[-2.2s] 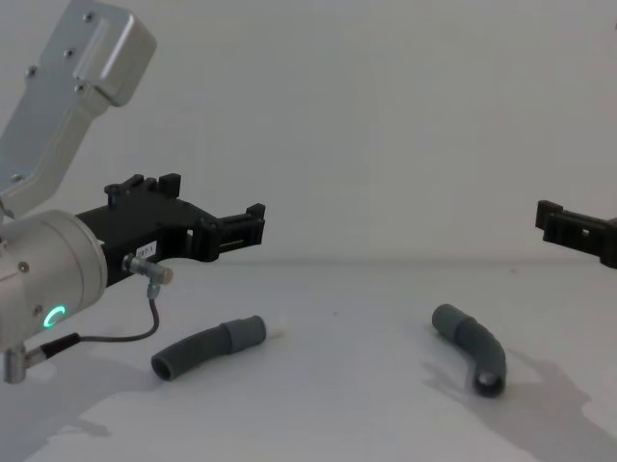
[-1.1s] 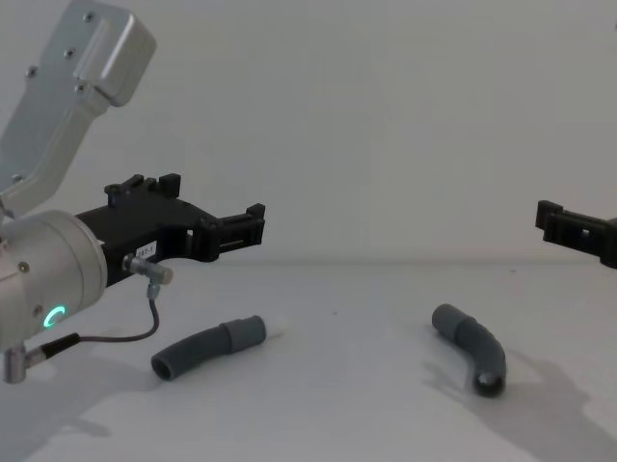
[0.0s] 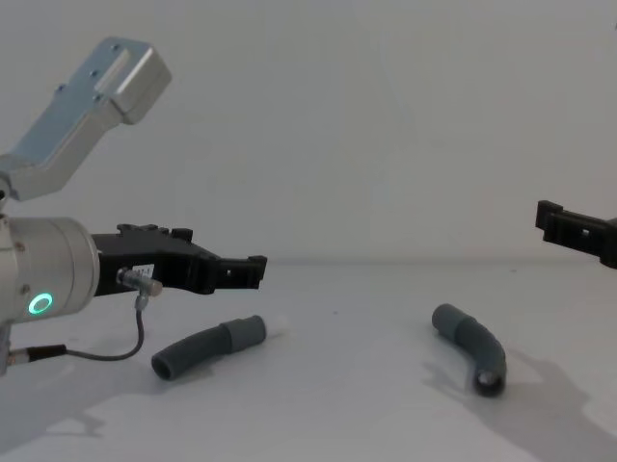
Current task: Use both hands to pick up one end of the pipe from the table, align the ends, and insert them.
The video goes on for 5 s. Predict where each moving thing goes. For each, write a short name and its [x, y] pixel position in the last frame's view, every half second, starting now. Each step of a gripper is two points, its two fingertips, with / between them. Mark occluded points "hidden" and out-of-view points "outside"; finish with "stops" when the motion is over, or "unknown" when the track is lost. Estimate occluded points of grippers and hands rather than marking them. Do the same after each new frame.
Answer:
robot's left gripper: [186, 236]/[257, 264] [199, 243]/[264, 269] [191, 254]/[252, 282] [177, 264]/[235, 294] [181, 274]/[236, 304] [192, 283]/[246, 313] [201, 292]/[254, 321] [207, 301]/[261, 328] [212, 308]/[266, 333] [214, 312]/[268, 336] [222, 322]/[273, 346]

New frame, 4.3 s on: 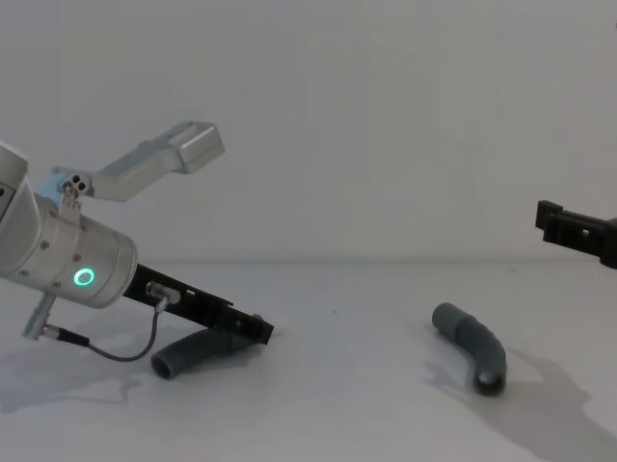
robot's left gripper: [213, 310]/[267, 333] [219, 318]/[272, 342] [229, 328]/[269, 346] [238, 334]/[258, 343] stops
robot's right gripper: [546, 220]/outside [546, 220]/outside [546, 220]/outside [546, 220]/outside [530, 191]/[613, 178] [494, 195]/[564, 182] [473, 225]/[537, 209] [465, 267]/[526, 247] [456, 295]/[516, 273] [444, 313]/[505, 292] [440, 329]/[500, 308]

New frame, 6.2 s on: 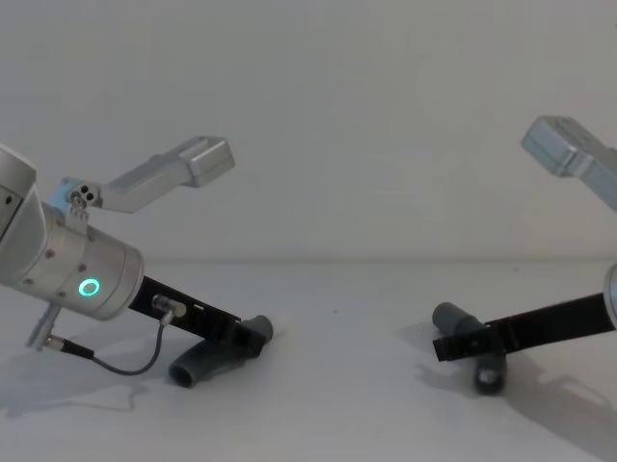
gray hose with white connector: [226, 347] [226, 347] [226, 347] [226, 347] [227, 341] [232, 320] [239, 296] [240, 282] [241, 274] stops
gray hose with socket end: [476, 345] [474, 345] [466, 348] [467, 351] [466, 332] [471, 277] [485, 224] [495, 237] [494, 254] [481, 269] [470, 277]
robot's left gripper: [238, 335]/[258, 344] [238, 335]/[258, 344] [238, 335]/[258, 344] [238, 335]/[258, 344] [239, 335]/[259, 344] [247, 303]/[266, 314] [256, 283]/[272, 297] [260, 270]/[272, 287] [265, 260]/[274, 278] [268, 264]/[274, 283] [267, 266]/[270, 286]
robot's right gripper: [446, 358]/[506, 337] [448, 362]/[498, 343] [461, 358]/[485, 349] [465, 356]/[482, 349] [463, 345]/[480, 338] [460, 276]/[478, 271] [487, 222]/[505, 217] [498, 235]/[513, 227] [488, 261]/[498, 250] [473, 275]/[481, 262] [463, 284]/[470, 270]

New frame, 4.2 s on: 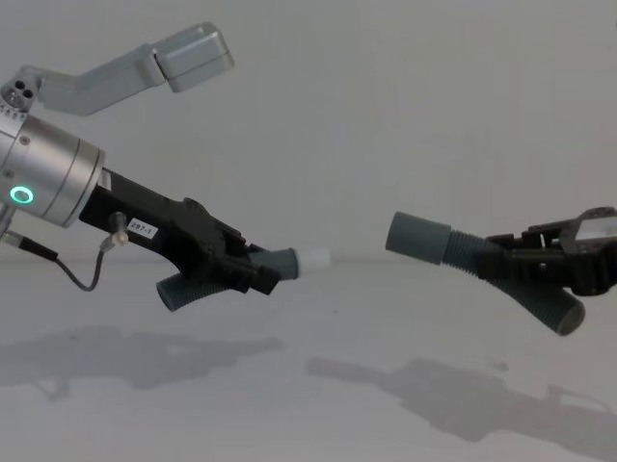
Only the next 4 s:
gray hose with white connector: [241, 272] [241, 277] [238, 273] [241, 266] [245, 260] [249, 255] [253, 253] [255, 255] [262, 257]
gray hose with socket end: [490, 263] [475, 273] [467, 280] [461, 284] [454, 283] [450, 282] [451, 282] [452, 278] [449, 273]
robot's left gripper: [267, 260]/[274, 278] [268, 266]/[273, 286] [267, 263]/[270, 283] [270, 255]/[273, 275] [274, 248]/[277, 268] [278, 243]/[281, 263] [282, 242]/[285, 263] [285, 243]/[287, 264] [291, 247]/[294, 267]
robot's right gripper: [483, 267]/[492, 256] [469, 279]/[476, 265] [460, 286]/[466, 271] [453, 290]/[459, 276] [447, 290]/[453, 276] [442, 290]/[449, 276] [443, 289]/[451, 276] [445, 284]/[452, 272] [443, 279]/[451, 267]

